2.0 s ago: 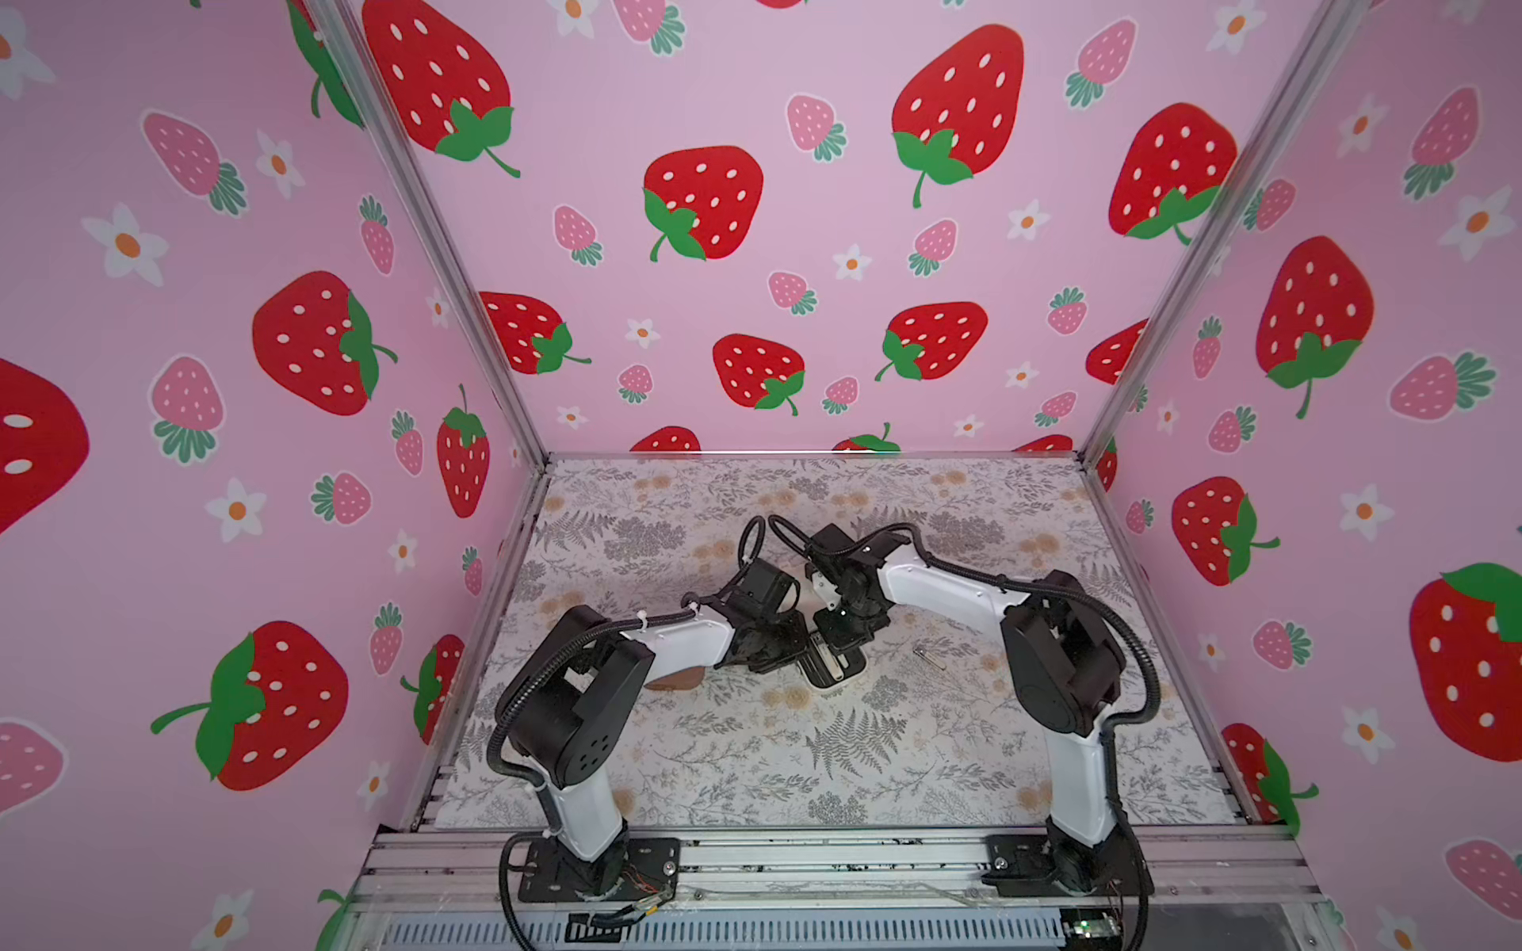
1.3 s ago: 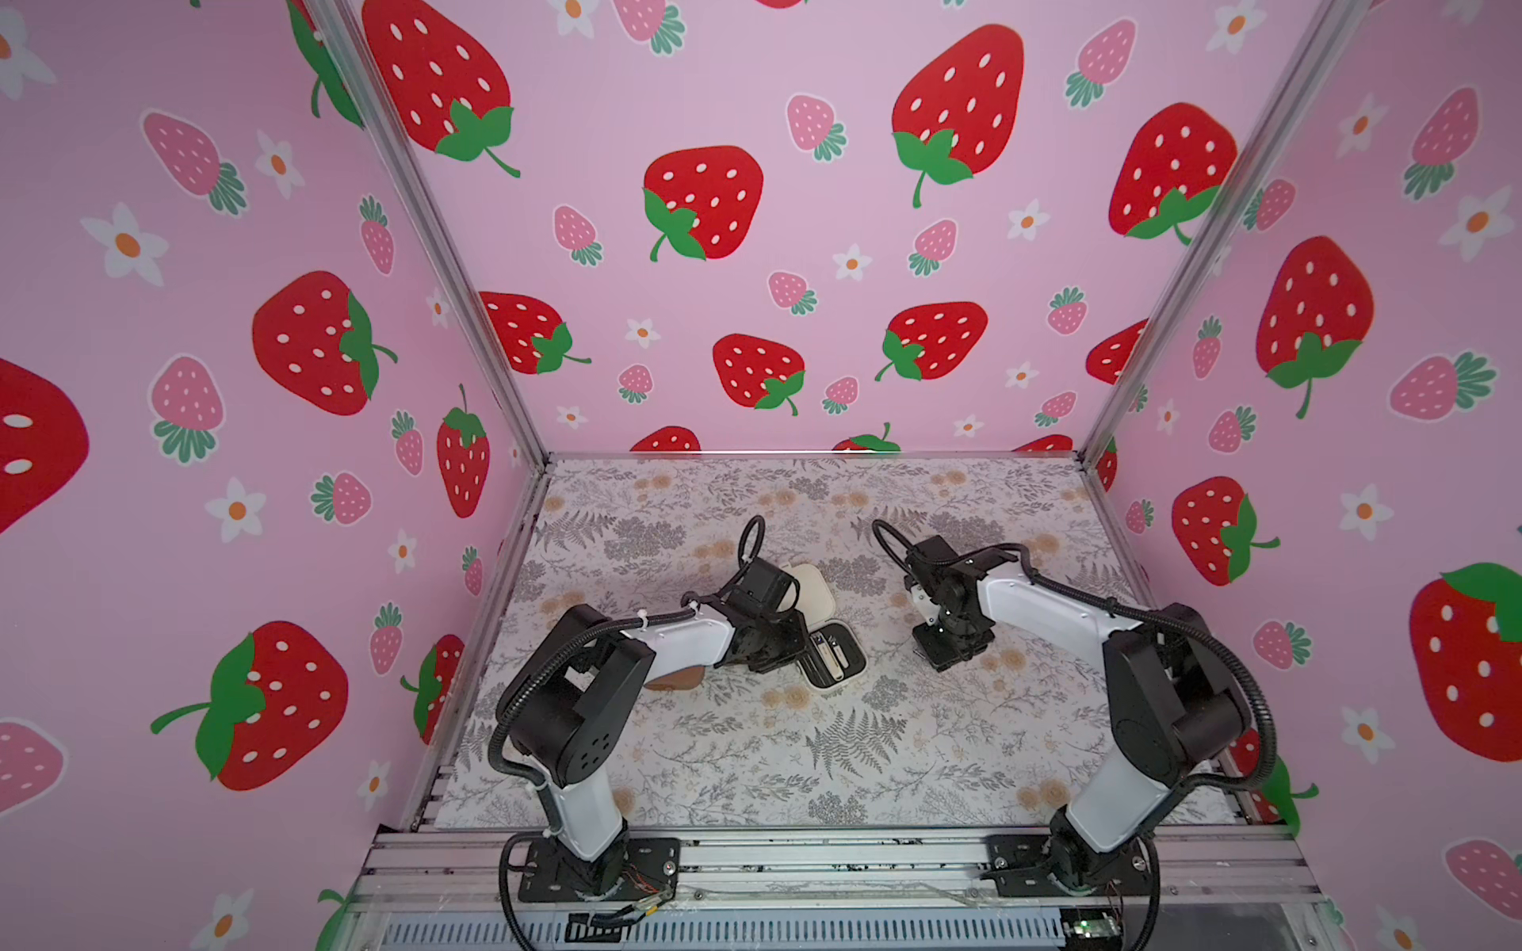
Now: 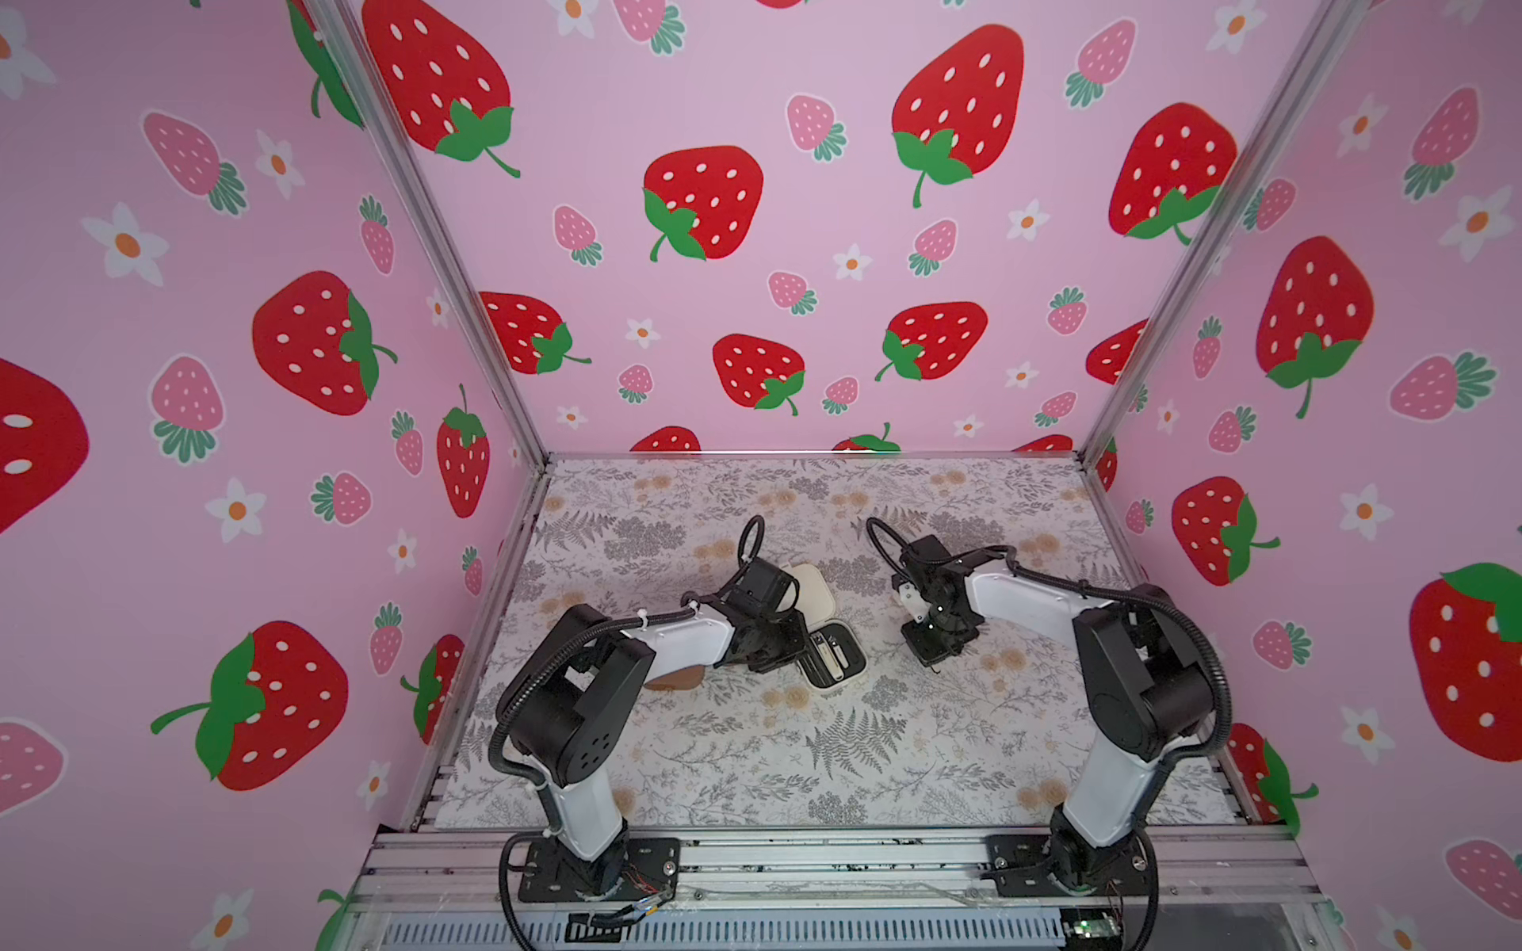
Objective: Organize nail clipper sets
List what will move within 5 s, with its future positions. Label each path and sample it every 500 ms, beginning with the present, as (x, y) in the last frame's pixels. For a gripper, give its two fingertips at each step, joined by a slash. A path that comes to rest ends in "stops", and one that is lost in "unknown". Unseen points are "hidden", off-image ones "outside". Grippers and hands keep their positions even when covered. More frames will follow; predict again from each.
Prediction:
small metal manicure tool: (930, 663) (911, 655) (864, 636) (846, 648) (843, 650) (840, 651) (840, 656) stops
robot's right gripper: (925, 657)/(929, 655) (910, 644)/(914, 642) (858, 626)/(862, 624) (845, 643)/(849, 641) (844, 644)/(848, 643) (845, 646)/(849, 644) (845, 650)/(849, 649) (844, 652)/(849, 650) (847, 657)/(853, 654) (845, 654)/(854, 650) (855, 667)/(865, 662)

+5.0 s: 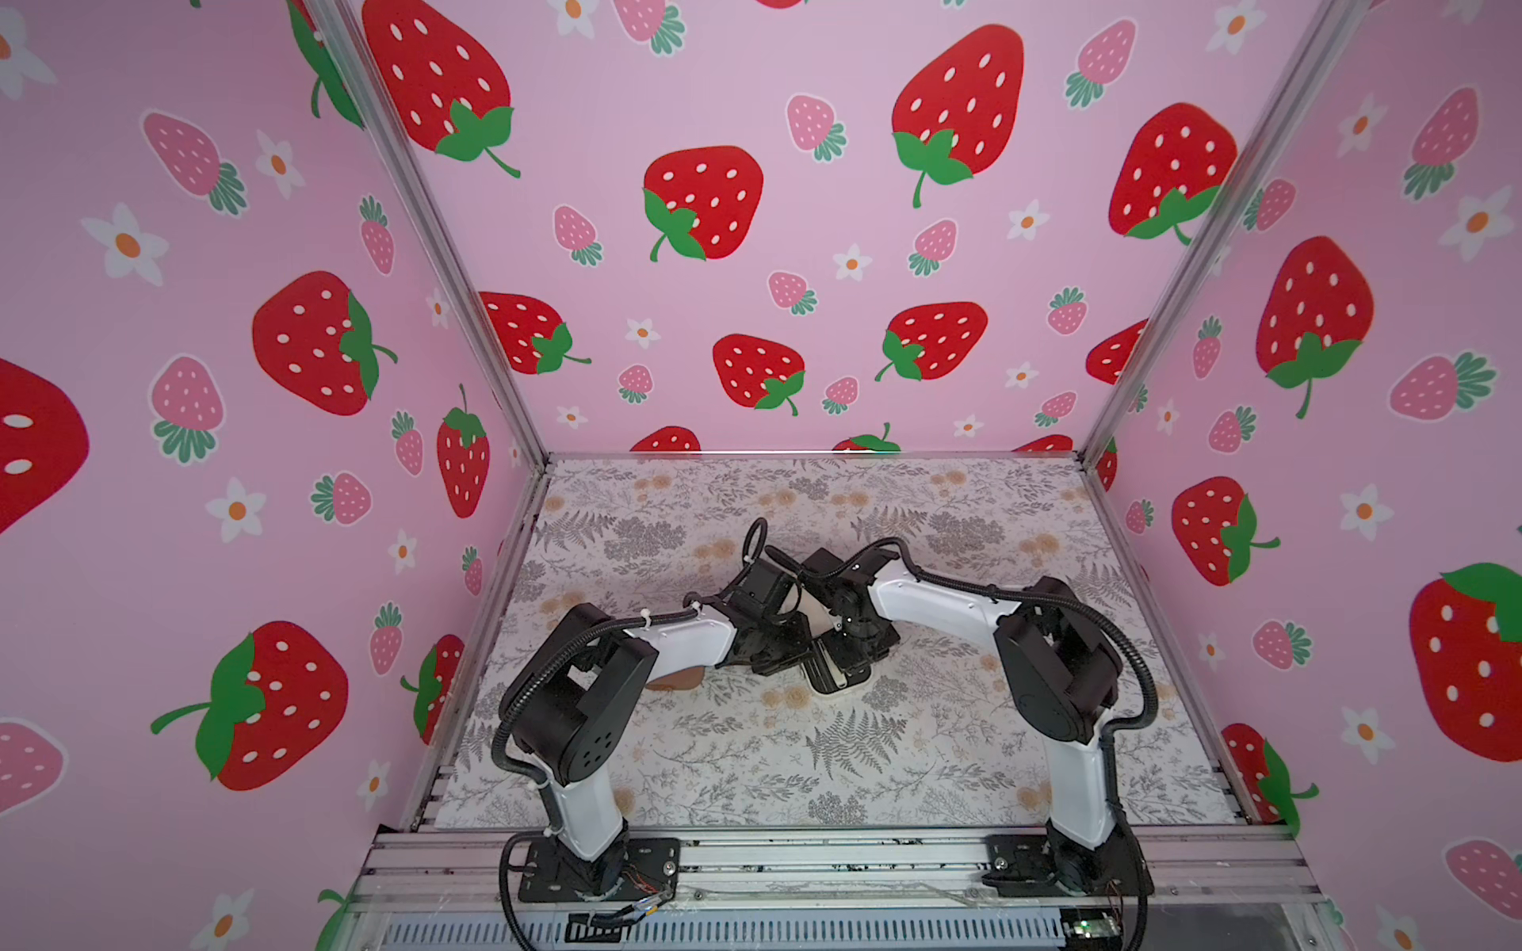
robot's left gripper: (810, 654)/(810, 654) (810, 654)/(810, 654) (810, 654)/(810, 654) (810, 654)/(810, 654) (810, 654)/(810, 654) (810, 654)/(810, 654) (810, 654)/(810, 654) (810, 654)/(810, 654) (808, 654)/(808, 654) (782, 624)/(812, 615) (768, 629)/(798, 618)
robot's right gripper: (855, 667)/(865, 662) (851, 653)/(862, 647) (845, 629)/(850, 627) (843, 634)/(847, 631) (845, 640)/(849, 638) (845, 639)/(852, 636) (858, 646)/(870, 641) (860, 664)/(869, 660) (867, 662)/(868, 661) (879, 649)/(880, 649) (873, 639)/(874, 638)

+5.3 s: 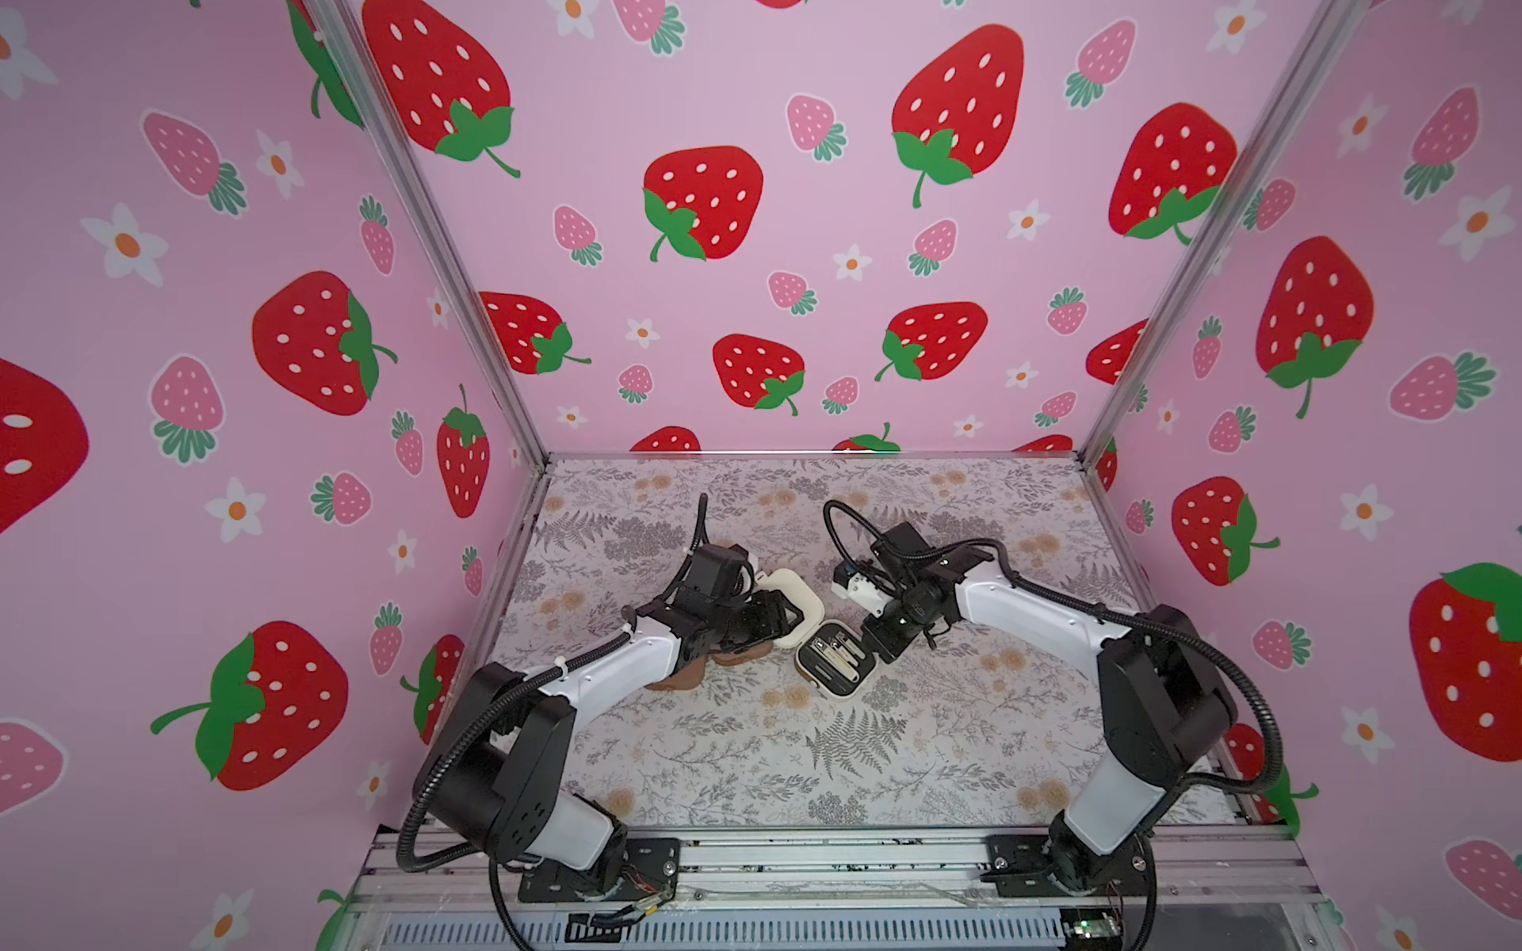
cream manicure case: (818, 632) (822, 629) (834, 631) (844, 635) (846, 650) (847, 656) (842, 653) stops
robot's left gripper: (773, 627)/(802, 616) (777, 625)/(803, 615) (800, 636)/(826, 629) (823, 629)/(851, 629) (847, 655)/(872, 656) (842, 649)/(867, 650) (808, 637)/(839, 640) stops
robot's right gripper: (864, 646)/(864, 646) (864, 631)/(864, 631) (861, 634)/(872, 621) (895, 602)/(930, 595) (881, 630)/(909, 633) (879, 653)/(889, 655) (870, 648)/(879, 649) (864, 644)/(880, 647) (864, 654)/(877, 656) (857, 656)/(868, 660) (850, 652)/(869, 657)

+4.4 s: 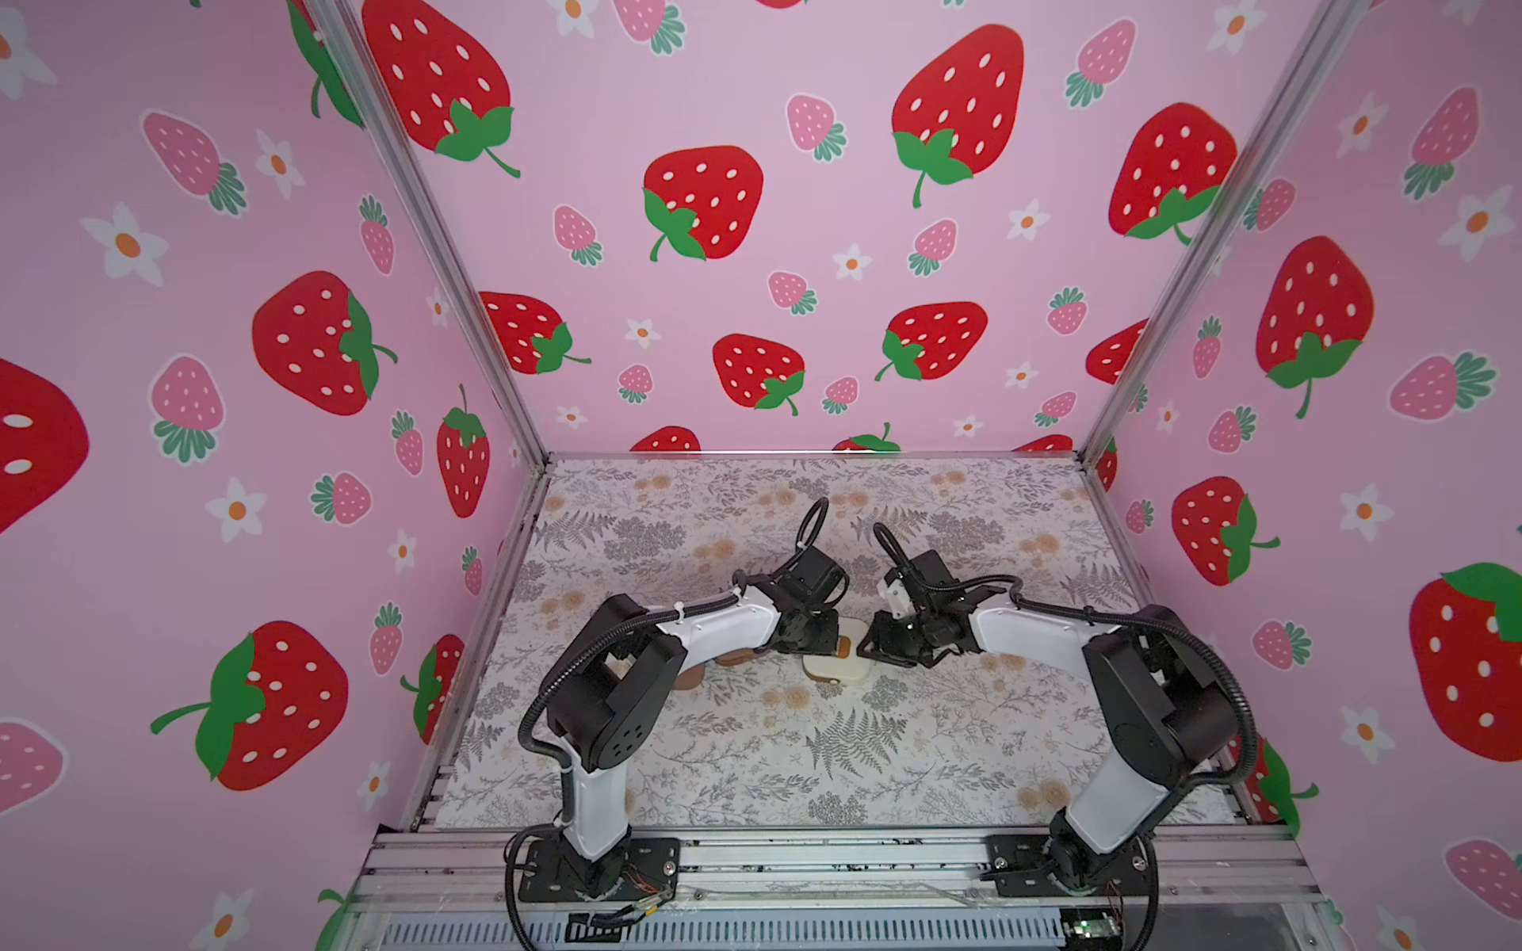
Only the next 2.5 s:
robot's left gripper: (809, 642)/(834, 644) (807, 640)/(830, 641) (743, 568)/(772, 563) (598, 578)/(625, 569) (605, 597)/(626, 592) (611, 584)/(664, 580)
robot's right gripper: (859, 657)/(870, 660) (851, 654)/(868, 659) (891, 629)/(918, 632) (1006, 584)/(1066, 586) (1009, 603)/(1067, 602) (1008, 582)/(1065, 582)

